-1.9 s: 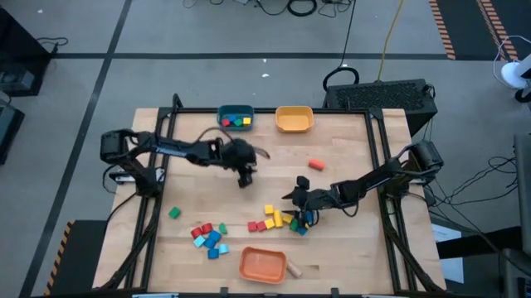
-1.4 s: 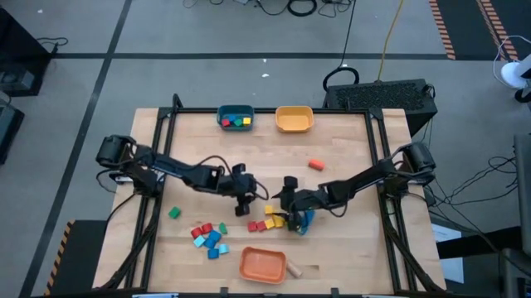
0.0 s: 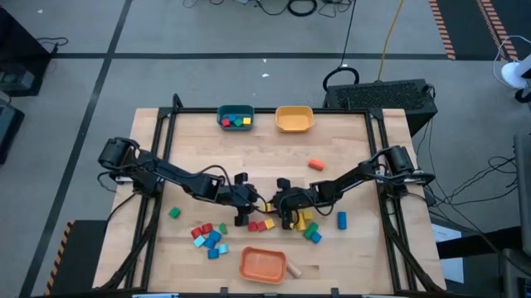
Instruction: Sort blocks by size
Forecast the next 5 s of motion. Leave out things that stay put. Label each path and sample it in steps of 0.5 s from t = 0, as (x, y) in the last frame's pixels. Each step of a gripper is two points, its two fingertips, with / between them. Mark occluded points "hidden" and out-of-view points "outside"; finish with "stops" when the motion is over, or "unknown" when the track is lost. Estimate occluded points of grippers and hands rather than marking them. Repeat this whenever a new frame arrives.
yellow cube: (268, 208) (265, 206) (262, 187) (259, 168) (255, 147) (245, 119) (240, 111) (241, 114) stops
blue cylinder: (342, 220) (367, 222) (366, 222) (366, 221) stops
robot's left gripper: (259, 198)/(259, 207) (263, 201)/(263, 210) (265, 202)/(265, 209) (263, 188)/(264, 195) (249, 141)/(252, 147) (240, 111)/(244, 116) (238, 111)/(242, 115) (236, 109)/(243, 115) (240, 115)/(246, 122) (252, 147)/(255, 157) (258, 169)/(259, 180)
robot's right gripper: (267, 211)/(266, 205) (264, 208)/(264, 202) (264, 208)/(264, 202) (264, 207)/(266, 192) (265, 208)/(268, 192) (266, 208)/(268, 192) (266, 207)/(268, 192) (266, 207)/(268, 192) (267, 212)/(267, 195) (273, 224)/(270, 208) (274, 231)/(269, 215)

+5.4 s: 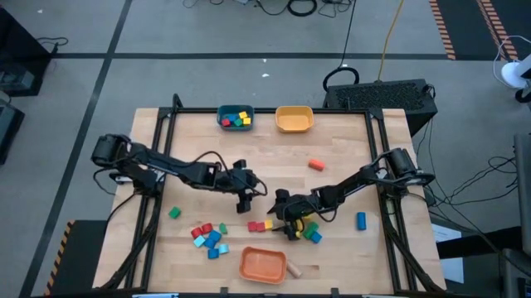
yellow cube: (268, 223) (268, 222) (268, 221) (264, 210) (262, 204) (259, 203) (257, 203) (254, 183) (249, 156) (242, 119) (235, 111)
robot's left gripper: (260, 183)/(261, 194) (262, 189)/(262, 200) (261, 188)/(262, 200) (261, 194)/(259, 205) (263, 199)/(259, 209) (261, 192)/(259, 201) (262, 198)/(261, 205) (258, 183)/(259, 190) (254, 150)/(255, 157) (242, 114)/(246, 120) (233, 108)/(237, 113)
robot's right gripper: (271, 230)/(267, 214) (269, 227)/(267, 218) (268, 224)/(266, 218) (264, 211)/(263, 205) (262, 210)/(260, 205) (257, 204)/(256, 199) (257, 204)/(256, 198) (258, 197)/(259, 184) (266, 188)/(271, 175) stops

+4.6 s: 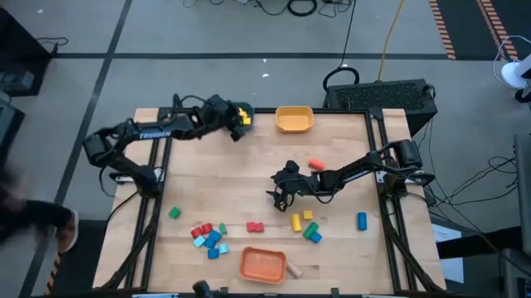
yellow cube: (241, 112) (234, 111) (229, 112) stops
red cube: (259, 227) (259, 227) (259, 227) (259, 227) (259, 227) (259, 227) (258, 225) (258, 223) (258, 204) (258, 199) (258, 199)
robot's left gripper: (239, 110)/(243, 116) (231, 109)/(236, 114) (227, 108)/(235, 115) (236, 115)/(243, 125) (252, 157)/(255, 171) (252, 177)/(254, 191) (248, 177)/(250, 192) (248, 184)/(249, 199) (247, 186)/(248, 201) (257, 195)/(256, 210) (258, 194)/(257, 204)
robot's right gripper: (266, 191)/(271, 178) (266, 191)/(270, 178) (266, 193)/(270, 180) (267, 213)/(267, 199) (261, 228)/(259, 212) (260, 230)/(258, 215) (261, 231)/(259, 217) (259, 225)/(259, 220) (258, 207)/(259, 201) (259, 200)/(259, 194) (259, 200)/(260, 194)

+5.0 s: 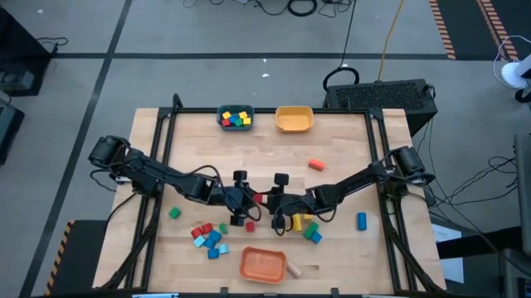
red cube: (258, 199) (258, 193) (255, 173) (248, 147) (240, 121) (237, 111) stops
robot's left gripper: (258, 194)/(257, 204) (258, 189)/(258, 197) (257, 164)/(258, 171) (243, 126)/(246, 131) (236, 108)/(240, 113) (231, 111)/(236, 115) (233, 109)/(239, 114) (249, 128)/(251, 136) (254, 165)/(255, 174) (251, 183)/(252, 193) (245, 191)/(246, 201)
robot's right gripper: (259, 200)/(260, 194) (258, 204)/(260, 193) (262, 204)/(264, 189) (262, 203)/(265, 189) (263, 203)/(266, 189) (264, 203)/(266, 189) (260, 214)/(261, 200) (256, 224)/(255, 209) (253, 231)/(251, 216) (251, 233)/(250, 219) (251, 228)/(250, 222)

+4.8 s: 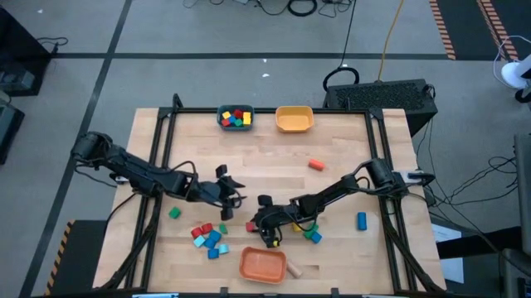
red cube: (250, 227) (249, 212) (249, 203) (249, 203) (249, 203) (251, 188) (248, 158) (239, 126) (231, 113) (231, 113) (227, 117)
robot's left gripper: (246, 187)/(247, 197) (244, 197)/(245, 207) (244, 199)/(244, 210) (248, 192)/(248, 212) (249, 196)/(249, 207) (250, 191)/(251, 199) (250, 155)/(253, 161) (235, 123)/(240, 128) (226, 112)/(230, 116) (228, 113)/(233, 118) (226, 112)/(234, 118)
robot's right gripper: (251, 230)/(250, 222) (249, 212)/(250, 206) (249, 205)/(250, 199) (249, 205)/(250, 199) (249, 205)/(250, 199) (250, 203)/(252, 193) (259, 191)/(266, 178) (259, 200)/(264, 186) (259, 200)/(263, 186) (261, 199)/(264, 186) (266, 191)/(269, 177)

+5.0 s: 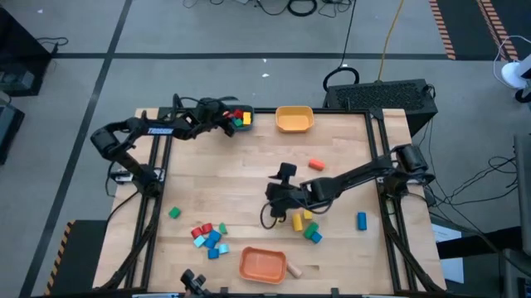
robot's left gripper: (226, 112)/(234, 118) (232, 112)/(238, 121) (244, 137)/(246, 149) (247, 146)/(248, 159) (246, 146)/(248, 159) (254, 149)/(256, 161) (259, 153)/(261, 165) stops
robot's right gripper: (266, 191)/(269, 177) (291, 175)/(294, 161) (304, 169)/(307, 156) (315, 170)/(317, 158) (323, 173)/(326, 161) (319, 175)/(324, 164) (310, 171)/(316, 160) (314, 172)/(319, 161) (317, 169)/(322, 158) (313, 167)/(315, 162) (307, 162)/(309, 157)

